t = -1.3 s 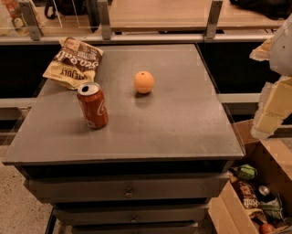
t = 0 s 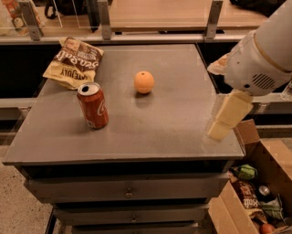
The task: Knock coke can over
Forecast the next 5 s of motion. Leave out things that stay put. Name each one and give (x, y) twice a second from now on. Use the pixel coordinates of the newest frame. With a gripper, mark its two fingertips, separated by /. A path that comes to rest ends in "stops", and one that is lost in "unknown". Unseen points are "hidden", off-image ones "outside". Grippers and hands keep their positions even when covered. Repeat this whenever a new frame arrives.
red coke can: (93, 106) (93, 106) (93, 106) (93, 106) (93, 106) (93, 106) (93, 106) (93, 106) (93, 106) (87, 109) (86, 111)
robot gripper: (210, 141)/(209, 69) (171, 140)/(181, 68) (137, 136)/(157, 67) (119, 134)/(138, 78) (108, 132)/(129, 83) (101, 130)/(123, 86) (94, 130)/(118, 85) (87, 131)/(112, 83) (79, 127)/(101, 84) (76, 119)/(91, 90) (76, 117)/(89, 94)

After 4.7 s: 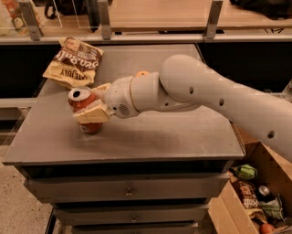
red coke can: (85, 110) (91, 108) (107, 97) (130, 90) (144, 90) (156, 92) (168, 93) (172, 93) (174, 96) (173, 98) (172, 101)
robot gripper: (75, 116)/(88, 92) (81, 114)/(93, 90) (97, 104)/(106, 79) (120, 99)/(126, 73) (136, 101)/(139, 75) (150, 104)/(151, 80) (164, 107)/(163, 85) (169, 106)/(167, 84) (172, 107)/(169, 86) (173, 112)/(169, 86) (176, 120)/(167, 80)

